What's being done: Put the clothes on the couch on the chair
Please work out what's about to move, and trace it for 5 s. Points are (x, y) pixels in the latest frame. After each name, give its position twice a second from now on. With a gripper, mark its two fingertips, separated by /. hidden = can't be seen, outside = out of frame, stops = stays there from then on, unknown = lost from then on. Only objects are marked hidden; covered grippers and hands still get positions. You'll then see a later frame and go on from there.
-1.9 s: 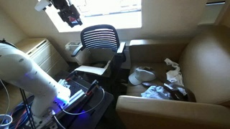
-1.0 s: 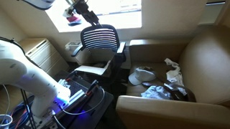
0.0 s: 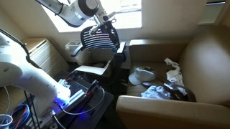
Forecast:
grey baseball cap: (142, 76) (142, 76) (142, 76) (142, 76) (142, 76) (142, 76) (142, 76) (142, 76) (142, 76) (142, 77) (139, 66)
gripper: (119, 47)/(116, 43) (129, 57)/(127, 54) (130, 66)/(129, 64) (130, 66)/(130, 63) (134, 69)/(136, 64) (137, 69)/(140, 64) (142, 72)/(146, 66) (140, 75)/(144, 70) (140, 76)/(144, 72) (141, 76)/(142, 74) (139, 65)/(139, 65)

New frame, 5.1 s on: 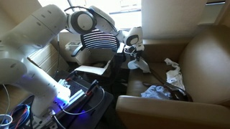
grey baseball cap: (139, 65) (137, 45) (130, 33) (119, 29) (107, 35) (98, 46) (90, 55) (91, 53) (93, 51) (96, 56) (100, 64)
gripper: (139, 61)/(139, 61) (138, 38)/(138, 38) (130, 28)/(130, 28) (116, 20)/(116, 20) (111, 24)/(110, 24) (94, 43)/(94, 43) (89, 50)/(89, 49) (92, 48)/(91, 48) (93, 45)/(92, 45) (95, 46)/(93, 45) (105, 44)/(99, 43)

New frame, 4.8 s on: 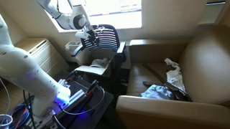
gripper: (98, 46)/(94, 45) (117, 32)/(110, 34) (131, 18)/(123, 21) (151, 32)/(144, 35) (162, 50)/(155, 50) (166, 61)/(156, 62) (176, 81)/(163, 82) (177, 80)/(164, 82) (176, 85)/(162, 87) (169, 90)/(156, 91) (166, 91)/(153, 91)

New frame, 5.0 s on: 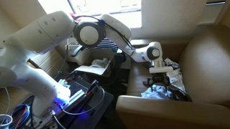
light blue shirt: (157, 93) (157, 93) (157, 93) (157, 93) (157, 93) (157, 88) (159, 76) (160, 67) (154, 62) (147, 55) (126, 42)
gripper: (166, 91)/(153, 91) (161, 93)/(149, 94) (161, 88)/(150, 89) (159, 89)/(153, 90) (156, 90)/(155, 90) (162, 75)/(161, 75) (168, 55)/(168, 55) (164, 37)/(163, 37) (156, 30)/(156, 30) (146, 16)/(146, 17) outside

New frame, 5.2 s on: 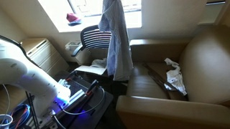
light blue shirt: (117, 40) (129, 41) (110, 37) (90, 37) (79, 43) (79, 42) (72, 41) (70, 36) (66, 29) (75, 29) (85, 31)
gripper: outside outside outside outside outside (52, 4)/(52, 5) (51, 6)/(51, 6) outside outside outside outside

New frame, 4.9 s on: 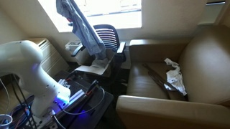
light blue shirt: (84, 30) (91, 37) (89, 44) (91, 50) (91, 52) (90, 51) (89, 51) (92, 54) (95, 57) stops
gripper: outside (82, 6)/(83, 6) (77, 19)/(77, 19) (81, 25)/(81, 26) (82, 45)/(82, 45) (76, 34)/(76, 34) (77, 31)/(77, 32) (83, 37)/(83, 37) (92, 43)/(92, 43) (93, 45)/(93, 45) (91, 45)/(91, 45)

